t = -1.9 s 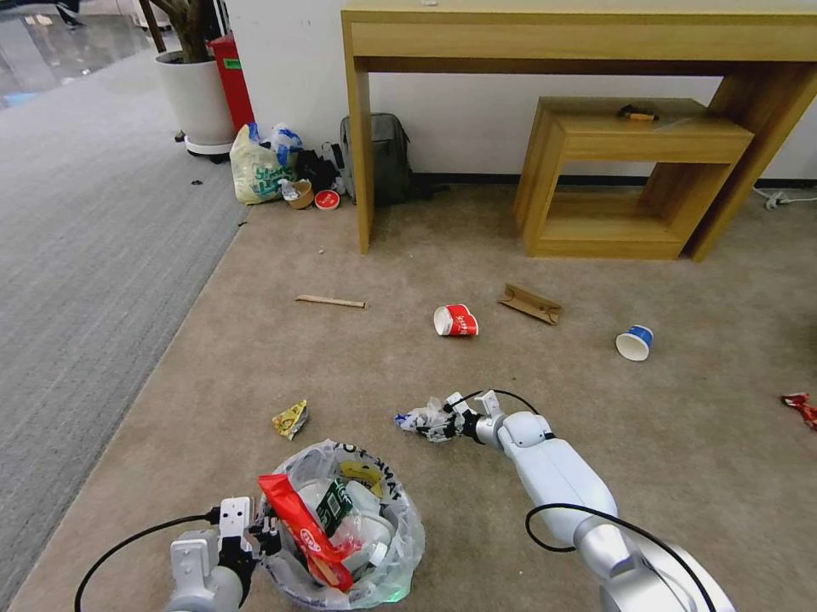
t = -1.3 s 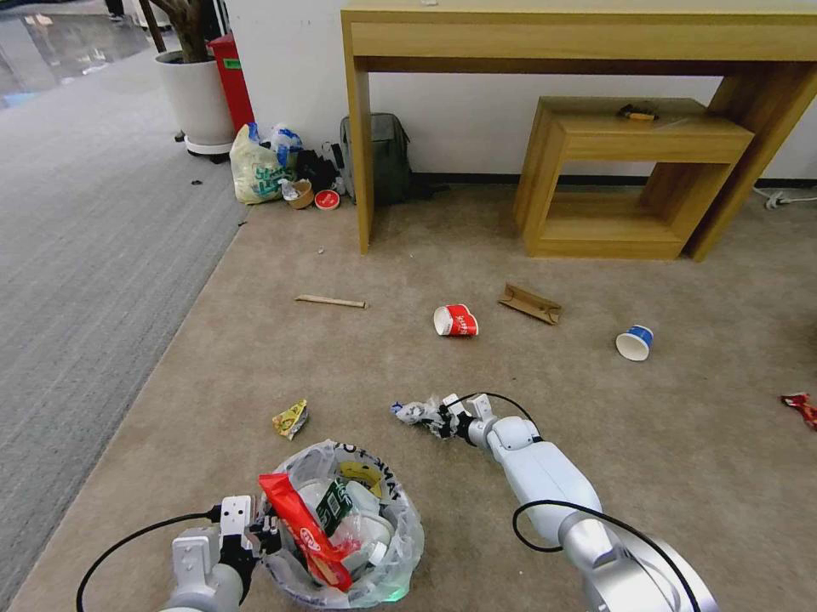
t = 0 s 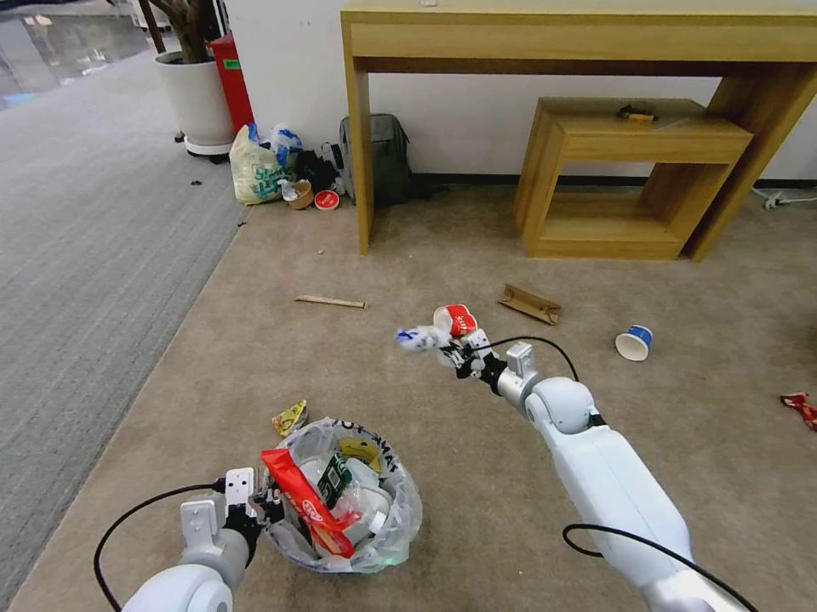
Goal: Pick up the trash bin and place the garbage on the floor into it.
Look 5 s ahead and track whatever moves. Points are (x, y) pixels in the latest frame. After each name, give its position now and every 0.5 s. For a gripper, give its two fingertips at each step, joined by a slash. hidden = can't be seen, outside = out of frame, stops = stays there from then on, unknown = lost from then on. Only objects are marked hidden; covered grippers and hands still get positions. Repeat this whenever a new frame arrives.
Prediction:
crumpled white plastic bag: (428, 342) (347, 393) (328, 447) (332, 470) (331, 494) (323, 504) (320, 509) (320, 510) (319, 510) (317, 507) (315, 502)
yellow snack wrapper: (291, 419) (291, 419) (291, 419) (291, 419) (291, 419) (291, 419) (296, 419) (316, 418) (346, 418) (382, 418) (413, 418)
robot's right gripper: (432, 341)/(431, 341) (365, 407)/(365, 407) (352, 457)/(352, 457) (366, 443)/(351, 470) (389, 410)/(357, 461) (448, 362)/(403, 386) (516, 367)/(468, 381) (505, 367)/(458, 384) stops

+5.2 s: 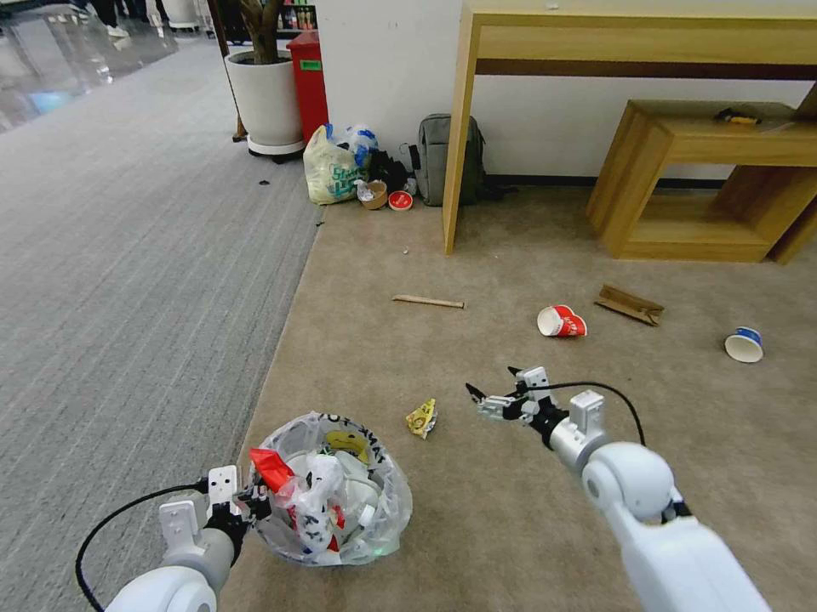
yellow snack wrapper: (421, 418) (419, 418) (419, 418) (419, 418) (419, 419) (422, 417) (426, 409) (430, 400) (433, 365) (405, 335) (362, 402)
robot's left gripper: (268, 479)/(268, 479) (265, 481)/(266, 481) (269, 485)/(269, 485) (272, 483)/(273, 483) (272, 483)/(272, 483) (273, 482)/(273, 482) (272, 482)/(272, 482) (272, 481)/(272, 481) (273, 480)/(273, 480) (280, 477)/(280, 477) (285, 475)/(285, 474)
robot's right gripper: (510, 369)/(467, 386) (483, 390)/(452, 411) (451, 391)/(423, 411) (446, 407)/(417, 425) (435, 413)/(414, 425) (428, 421)/(424, 424) (429, 421)/(429, 421) (438, 401)/(438, 401) (439, 364)/(439, 364) (410, 340)/(410, 340) (371, 397)/(371, 398)

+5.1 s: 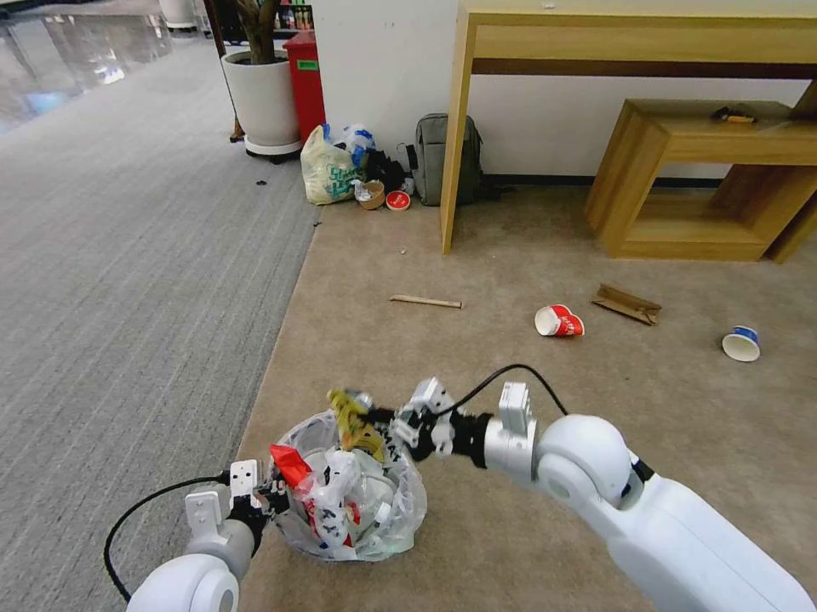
yellow snack wrapper: (351, 419) (348, 460) (355, 458) (369, 482) (373, 486) (373, 483) (376, 486) (378, 487) (377, 490) (379, 493) (380, 497)
crushed red soda can: hidden hidden hidden hidden hidden hidden hidden hidden hidden (806, 405) (764, 411)
robot's right gripper: (360, 420)/(360, 420) (357, 463)/(357, 464) (367, 457)/(365, 459) (380, 433)/(360, 456) (424, 368)/(383, 400) (503, 330)/(454, 344) (539, 332)/(488, 345) (536, 331)/(485, 344) (537, 330)/(486, 344) (540, 332)/(489, 345) (544, 335)/(492, 348)

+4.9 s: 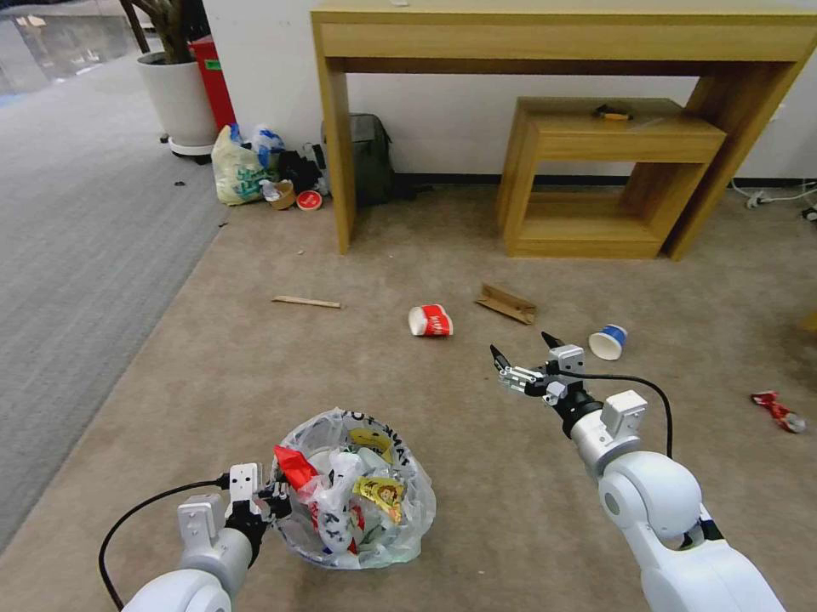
trash bin with plastic liner: (355, 490) (356, 493) (357, 499) (360, 504) (361, 505) (361, 506) stops
crumpled white plastic bag: (333, 501) (335, 505) (336, 510) (339, 516) (340, 516) (338, 517) stops
yellow snack wrapper: (379, 496) (381, 500) (383, 506) (386, 512) (387, 513) (386, 514) stops
crushed red soda can: (779, 411) (723, 411) (666, 411) hidden (535, 412) (538, 416) (542, 427) (549, 454) (557, 481) (565, 504) (569, 518)
robot's left gripper: (290, 473)/(291, 473) (290, 476)/(290, 476) (292, 481)/(293, 481) (295, 486)/(295, 486) stops
robot's right gripper: (544, 335)/(492, 348) (546, 337)/(494, 350) (550, 341)/(498, 354) (551, 345)/(498, 359) (552, 348)/(499, 361) (554, 351)/(502, 362) (555, 351)/(502, 363) (557, 351)/(503, 363) (560, 351)/(506, 363) (565, 358)/(512, 369) (608, 424)/(559, 440)

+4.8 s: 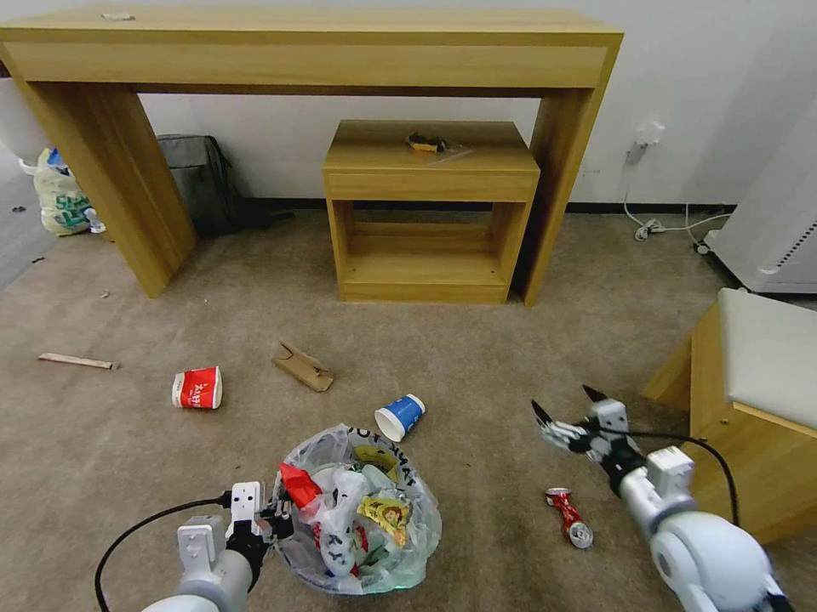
crushed red soda can: (569, 518) (569, 518) (569, 518) (570, 518) (575, 511) (594, 472) (588, 450) stops
robot's right gripper: (588, 392)/(536, 407) (613, 476)/(568, 490) (600, 507)/(560, 516) (584, 515)/(562, 519) (575, 514)/(570, 515) (585, 458)/(585, 458) (577, 433)/(577, 433) (598, 442)/(582, 437) (603, 455)/(572, 432) (609, 466)/(576, 435) (600, 453)/(581, 437)

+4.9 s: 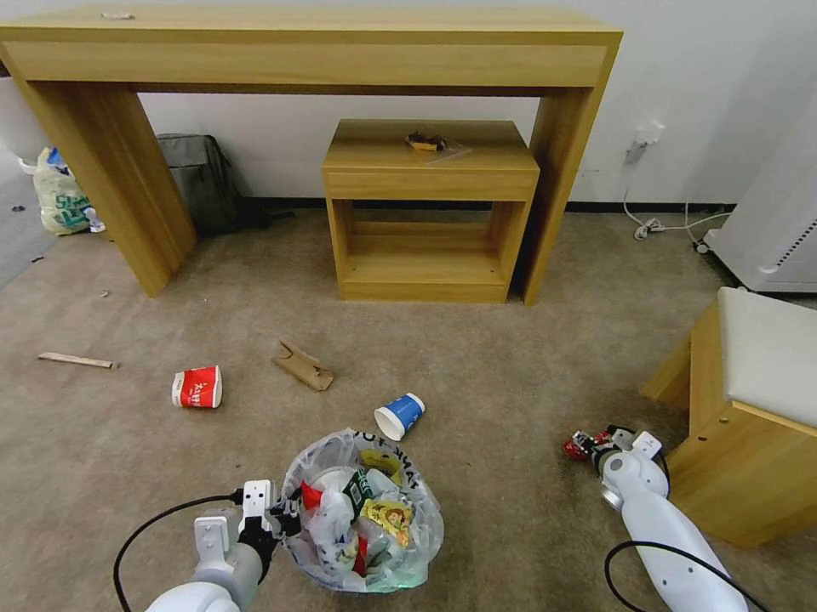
trash bin with plastic liner: (363, 511) (361, 507) (359, 503) (358, 489) (355, 478) (357, 469) (357, 464) (355, 461) (352, 462) (350, 466) (349, 469)
crumpled white plastic bag: (332, 525) (330, 522) (328, 518) (326, 505) (325, 492) (327, 483) (327, 477) (324, 472) (320, 473) (317, 477) (316, 482)
yellow snack wrapper: (388, 520) (386, 516) (385, 512) (382, 498) (380, 486) (380, 478) (376, 481) (368, 489) (363, 493) (360, 497) (360, 500)
crushed red soda can: (587, 445) (593, 439) (599, 433) (602, 402) (548, 332) (424, 373) (364, 405) (357, 414) (352, 418) stops
robot's left gripper: (301, 492)/(301, 492) (301, 491)/(301, 491) (300, 487)/(300, 487) (296, 470)/(296, 470) (295, 461)/(295, 461) (298, 454)/(298, 454) (297, 448)/(297, 448) (296, 446)/(297, 446) (292, 446)/(293, 446) (288, 449)/(288, 449) (288, 453)/(288, 453)
robot's right gripper: (603, 456)/(580, 436) (593, 447)/(586, 442) (599, 440)/(592, 436) (604, 405)/(596, 401) (567, 324)/(558, 325) (405, 368)/(398, 374) (357, 417)/(350, 426) (365, 408)/(342, 435) (438, 344)/(394, 369) (552, 343)/(502, 353) (547, 338)/(497, 347)

